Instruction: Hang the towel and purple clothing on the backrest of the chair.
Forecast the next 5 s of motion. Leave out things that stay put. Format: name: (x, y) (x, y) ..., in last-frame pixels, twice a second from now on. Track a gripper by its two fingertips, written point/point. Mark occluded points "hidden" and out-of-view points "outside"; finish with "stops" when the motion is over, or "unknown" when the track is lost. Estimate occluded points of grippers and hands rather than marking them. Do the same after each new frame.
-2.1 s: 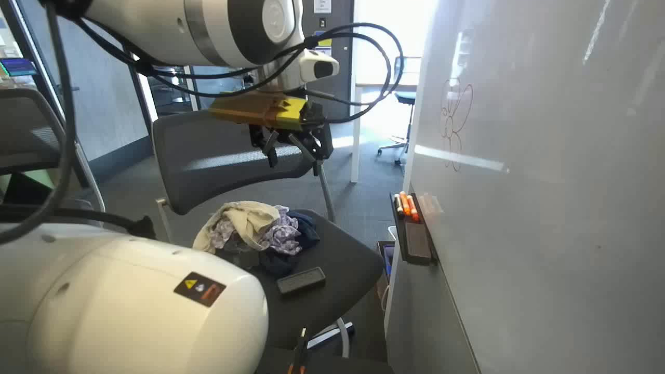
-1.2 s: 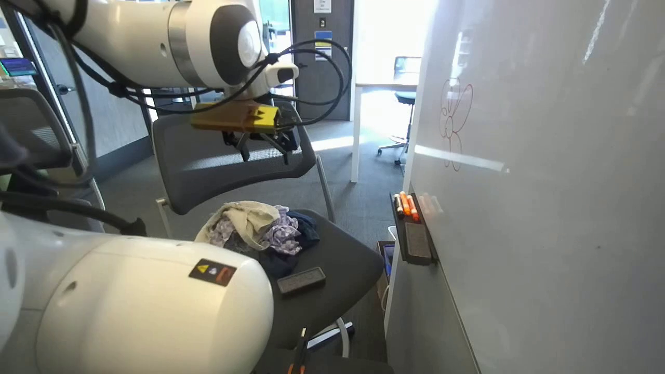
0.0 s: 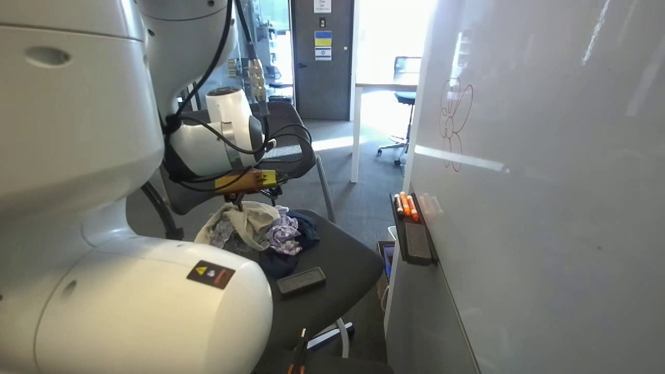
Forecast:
beige towel: (237, 226) (237, 228) (238, 231) (238, 229) (243, 205) (256, 150) (238, 110) (203, 82) (178, 103) (191, 107) (212, 109)
purple patterned clothing: (262, 233) (262, 233) (262, 234) (262, 233) (262, 226) (264, 208) (258, 212) (248, 228) (248, 234) stops
gripper: (272, 205)/(242, 210) (268, 216)/(239, 220) (262, 228)/(245, 230) (256, 227)/(253, 227) (260, 187)/(257, 187) (272, 114)/(269, 115) (256, 55)/(252, 55) (199, 26)/(196, 28) (158, 46)/(155, 48) (202, 58)/(200, 60) (227, 59)/(224, 62)

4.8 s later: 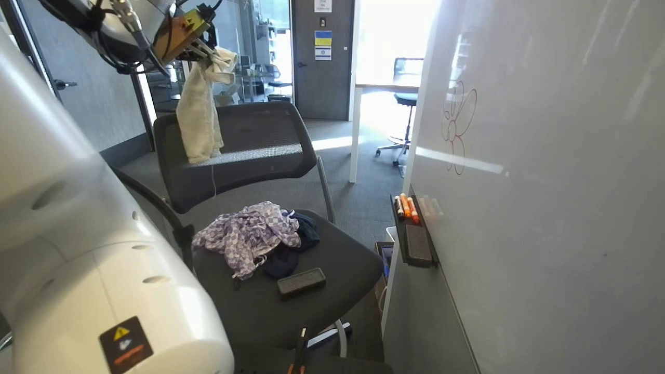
beige towel: (202, 108) (227, 110) (222, 112) (217, 116) (218, 115) (218, 114) (215, 115) (208, 119) (210, 143) stops
gripper: (218, 57)/(216, 59) (223, 59)/(221, 61) (222, 62)/(220, 65) (215, 65)/(213, 67) (216, 64)/(214, 67) (216, 62)/(213, 65) (210, 62)/(207, 64) (207, 60)/(195, 70) (173, 41)/(145, 56) (185, 67)/(157, 81) (217, 112)/(186, 121)

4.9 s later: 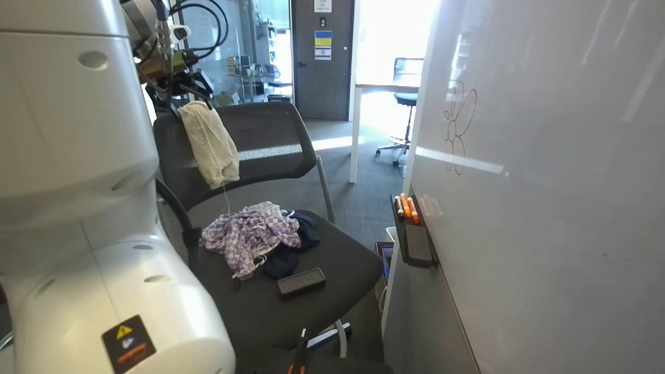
purple patterned clothing: (248, 235) (248, 235) (248, 235) (248, 235) (248, 235) (248, 235) (249, 235) (250, 235) (254, 224) (263, 197) (263, 136)
dark blue clothing: (287, 244) (287, 244) (287, 244) (287, 244) (287, 244) (287, 244) (287, 244) (287, 244) (285, 237) (282, 220) (280, 178)
gripper: (210, 107)/(179, 116) (249, 156)/(218, 159) (257, 207)/(225, 208) (262, 220)/(231, 224) (263, 221)/(233, 225) (265, 215)/(237, 219) (268, 235)/(240, 238) (266, 241)/(251, 242) (264, 229)/(259, 229) (279, 177)/(275, 177) (272, 110)/(268, 110)

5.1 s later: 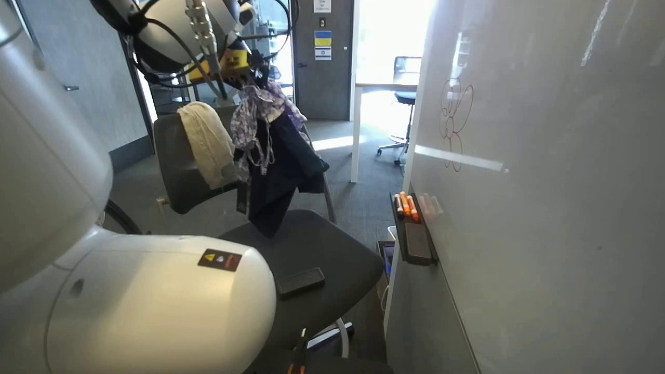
purple patterned clothing: (263, 119) (237, 99) (228, 96) (223, 100) (223, 104) (219, 108) (209, 112) (211, 136) stops
dark blue clothing: (279, 166) (257, 139) (258, 128) (256, 125) (256, 125) (253, 122) (245, 115) (244, 129) stops
gripper: (264, 95)/(260, 96) (238, 67)/(234, 69) (228, 56)/(225, 59) (222, 59)/(219, 62) (226, 61)/(223, 64) (209, 65)/(206, 67) (193, 63)/(181, 69) (202, 45)/(179, 57) (214, 45)/(187, 53) (234, 69)/(205, 72) (248, 100)/(219, 97)

